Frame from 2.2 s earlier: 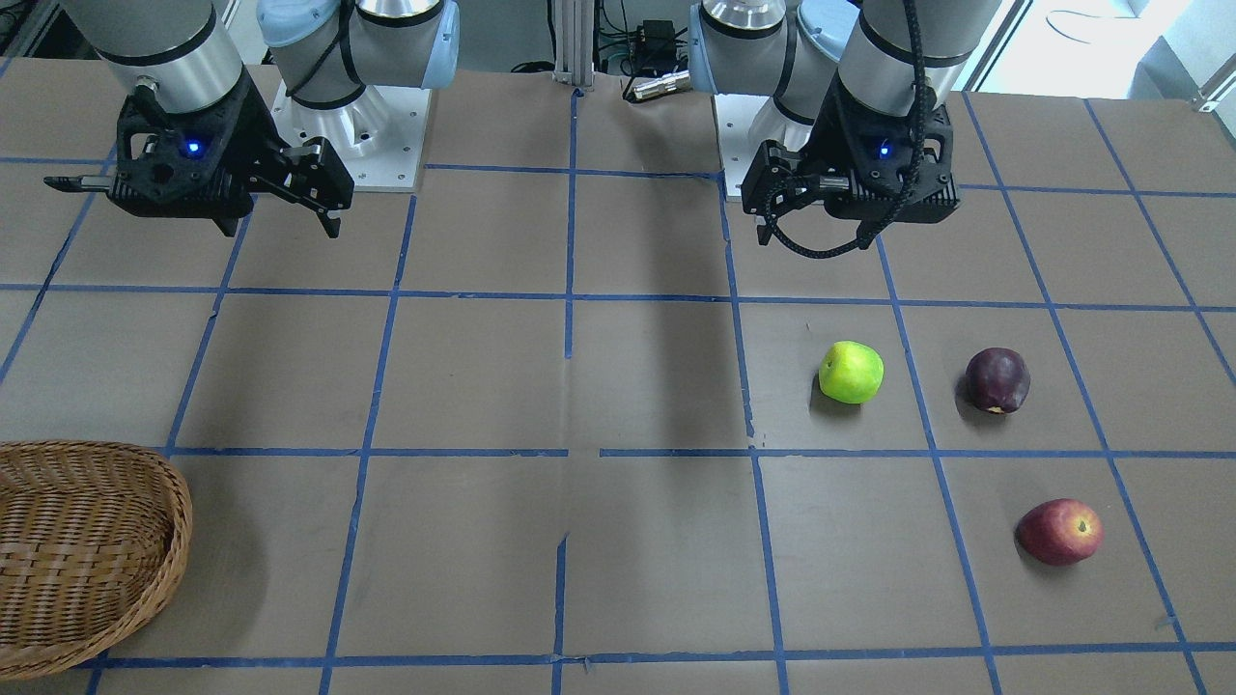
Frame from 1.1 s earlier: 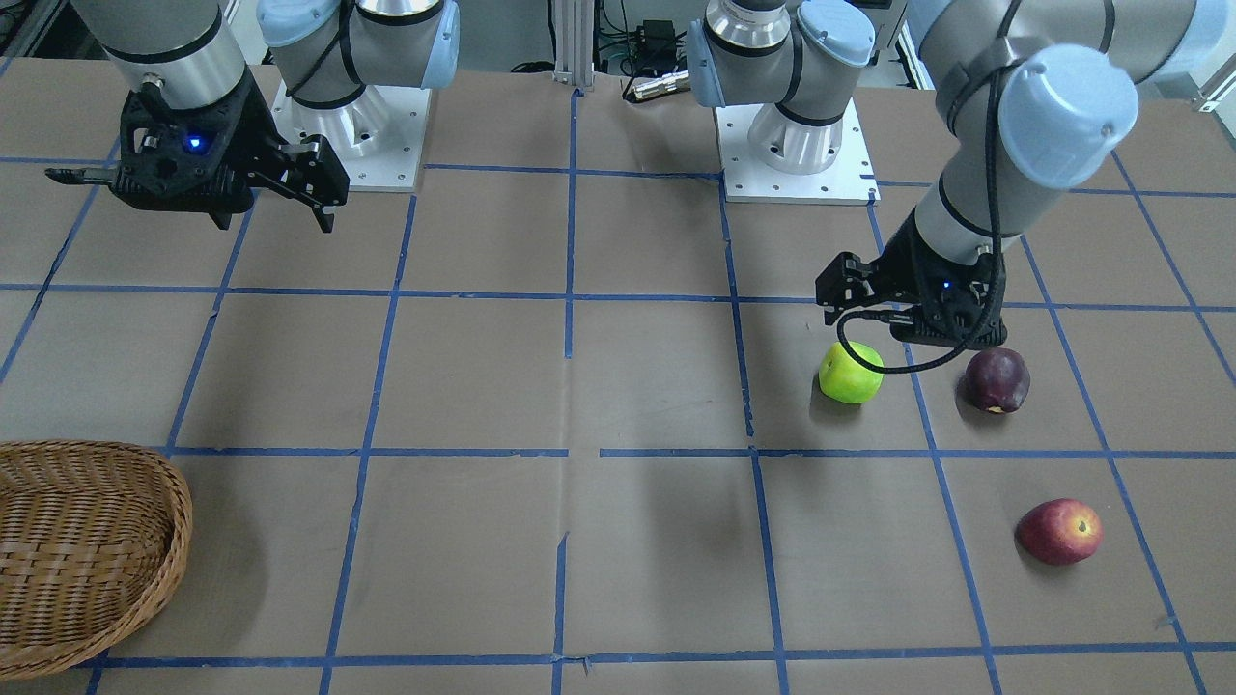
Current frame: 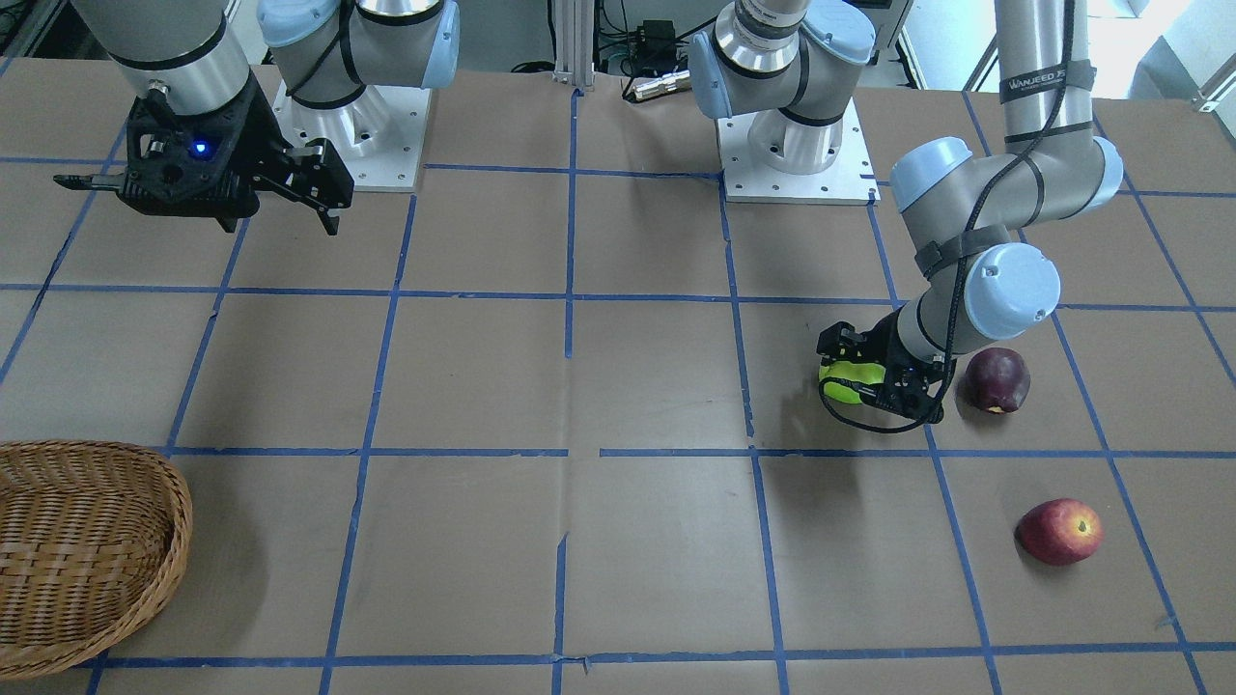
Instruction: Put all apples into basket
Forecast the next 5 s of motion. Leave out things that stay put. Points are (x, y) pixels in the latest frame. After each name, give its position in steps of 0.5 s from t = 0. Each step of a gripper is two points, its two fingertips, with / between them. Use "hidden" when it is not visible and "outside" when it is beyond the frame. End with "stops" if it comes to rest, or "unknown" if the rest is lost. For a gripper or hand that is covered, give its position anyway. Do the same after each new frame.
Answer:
green apple: (850, 373) (767, 390) (683, 407) (628, 419) (597, 426) (568, 432) (568, 432) (568, 432) (568, 432) (568, 432) (536, 434)
robot's left gripper: (884, 378)/(825, 359) (861, 385)/(814, 377) (750, 402)/(699, 407) (610, 416)/(559, 423) (605, 419)/(538, 427) (676, 415)/(604, 424) (873, 400)/(797, 399) (1022, 389)/(950, 377) (1061, 377)/(992, 363) (1031, 383)/(966, 368) (1017, 384)/(960, 371)
robot's right gripper: (333, 230)/(240, 227) (329, 232)/(237, 228) (331, 243)/(240, 239) (338, 273)/(250, 269) (335, 345)/(247, 342) (380, 379)/(295, 379) (497, 391)/(416, 397) (584, 416)/(509, 419) (596, 427)/(525, 430) (598, 431)/(529, 435) (595, 433)/(537, 438)

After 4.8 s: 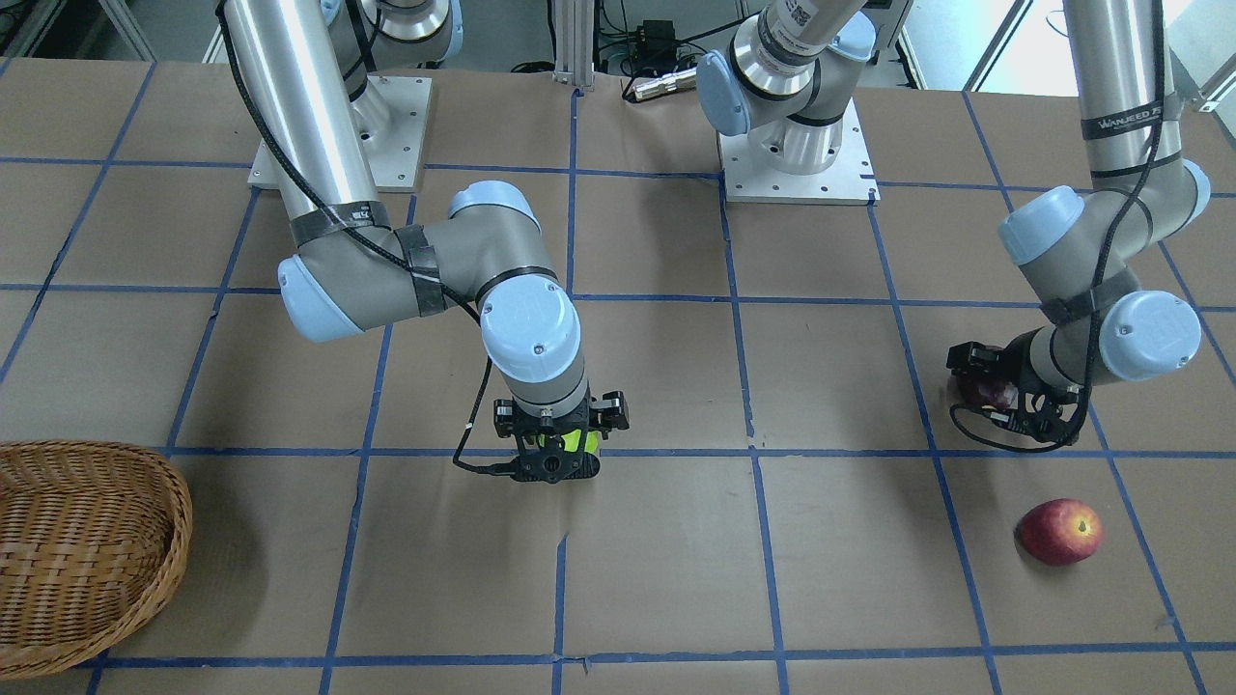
green apple: (568, 432) (471, 436) (374, 439) hidden hidden hidden hidden hidden hidden hidden hidden
dark purple apple: (997, 380) (937, 392) (878, 403) (781, 416) (675, 429) (572, 442) stops
robot's left gripper: (1018, 383)/(956, 368) (1022, 390)/(965, 379) (923, 399)/(864, 395) (743, 414)/(683, 424) (617, 426)/(560, 439) (611, 422)/(542, 433) (726, 416)/(650, 424) (960, 450)/(881, 447) (1112, 503)/(1034, 489) (1113, 526)/(1041, 512) (1101, 531)/(1034, 518)
robot's right gripper: (601, 431)/(533, 435) (585, 435)/(531, 439) (439, 442)/(378, 438) (193, 444)/(125, 438) (26, 481)/outside outside outside outside outside (173, 472)/(78, 458) (430, 450)/(344, 438)

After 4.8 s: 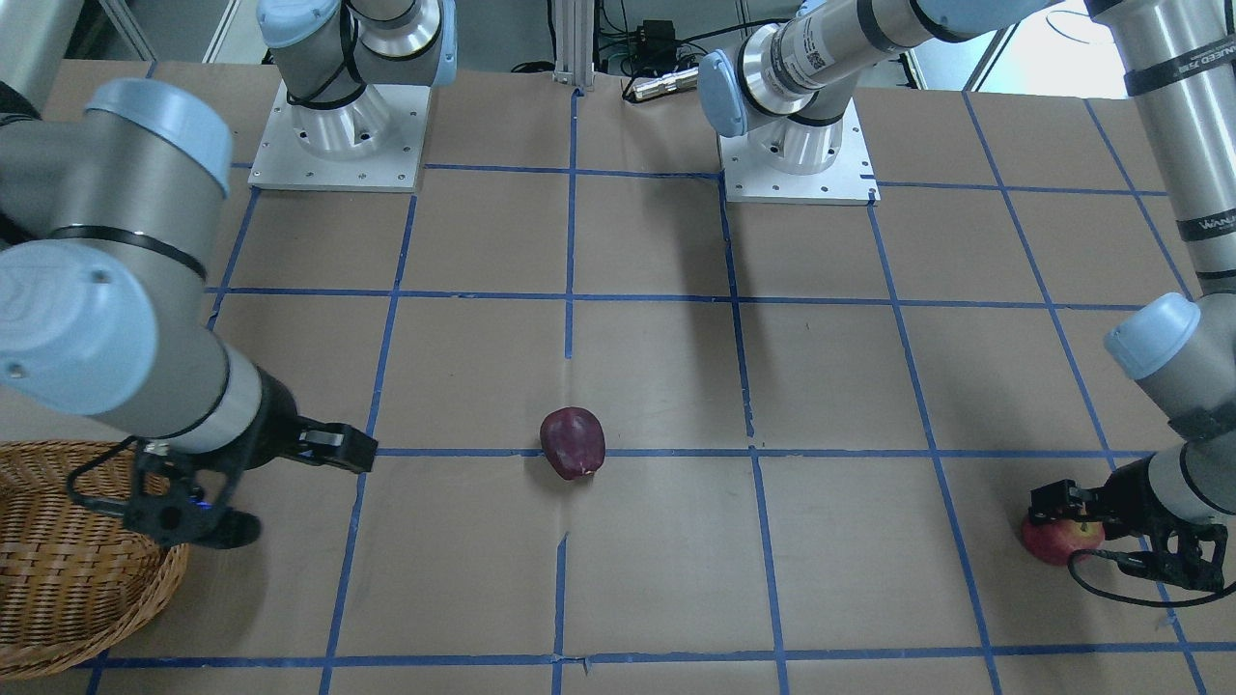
dark purple apple: (572, 442) (572, 442) (572, 442) (572, 442) (572, 442) (566, 442) (346, 446) (141, 454) (81, 494) (20, 534) (18, 539)
red apple: (1058, 531) (1025, 511) (992, 490) (959, 470) (875, 460) (787, 450) (668, 440) (560, 430) stops
robot's left gripper: (1103, 531)/(1034, 517) (1095, 526)/(1038, 515) (1069, 485)/(1011, 476) (987, 460)/(928, 459) (905, 435)/(849, 441) (815, 432)/(759, 445) (669, 435)/(614, 454) (589, 420)/(533, 435) (612, 411)/(540, 427) (728, 331)/(649, 342) (818, 238)/(731, 231)
robot's right gripper: (352, 462)/(263, 445) (532, 446)/(452, 445) (611, 442)/(537, 450) (611, 427)/(542, 434) (608, 430)/(542, 436) (594, 436)/(535, 443) (417, 424)/(348, 419) (175, 442)/(101, 433) (78, 498)/outside (51, 533)/outside (43, 536)/outside

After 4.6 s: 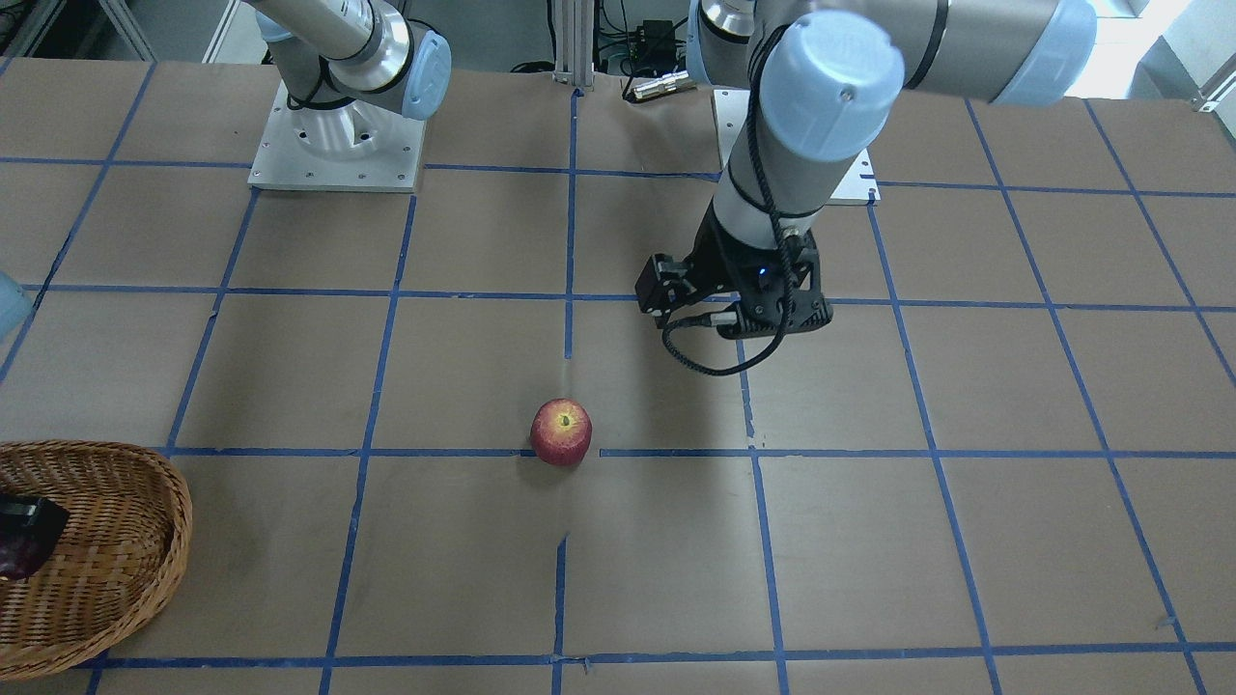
red apple: (560, 430) (560, 430) (560, 430) (560, 430) (560, 430) (560, 430) (560, 430) (538, 435) (478, 448) (381, 466) (236, 491)
robot's left gripper: (741, 315)/(660, 324) (825, 234)/(739, 225) (885, 237)/(794, 229) (900, 244)/(807, 237) stops
robot's right gripper: (50, 534)/outside (41, 535)/outside (116, 493)/(17, 488) (341, 461)/(253, 449) (504, 418)/(428, 406) (587, 417)/(516, 405) (598, 425)/(530, 414) (591, 429)/(535, 419) (565, 439)/(510, 428) (382, 449)/(317, 433) (175, 468)/(107, 457)

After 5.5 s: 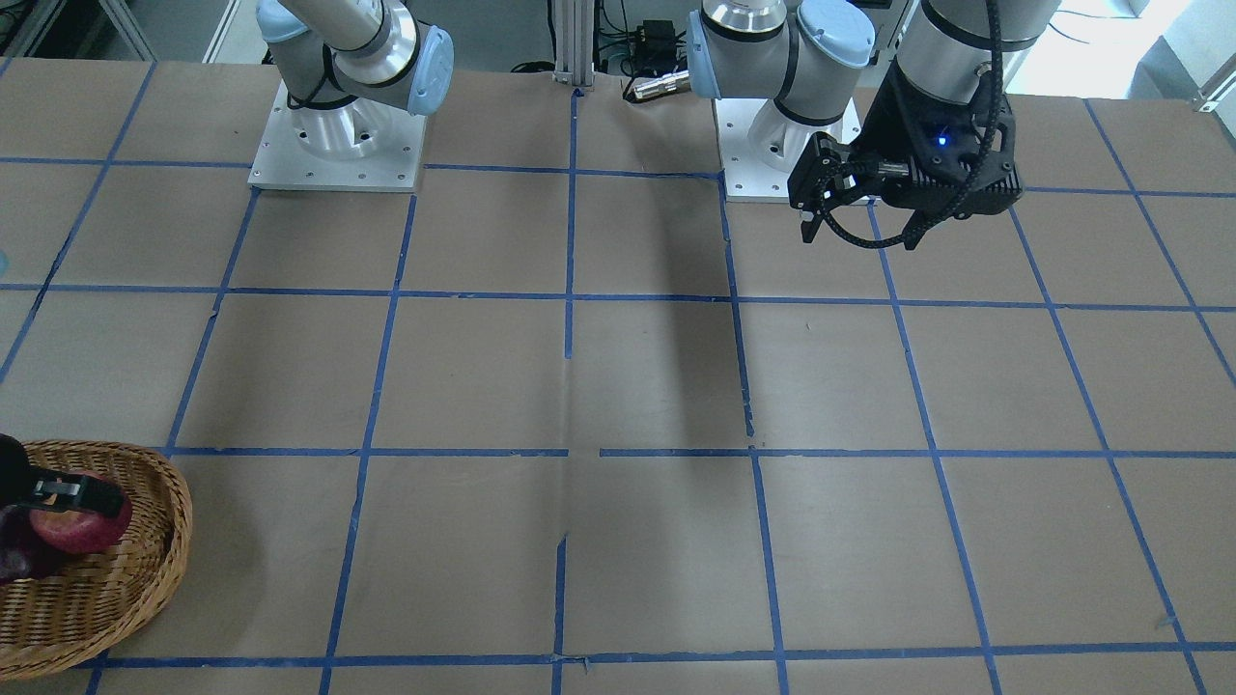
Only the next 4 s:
red apple: (83, 517) (88, 524) (93, 531) stops
robot's right gripper: (114, 506)/(48, 499) (124, 523)/(62, 513) (132, 522)/(55, 510) (121, 487)/(34, 475) (218, 379)/(123, 362) (313, 273)/(220, 261) (359, 234)/(265, 227) (353, 207)/(260, 201) (361, 199)/(269, 194)

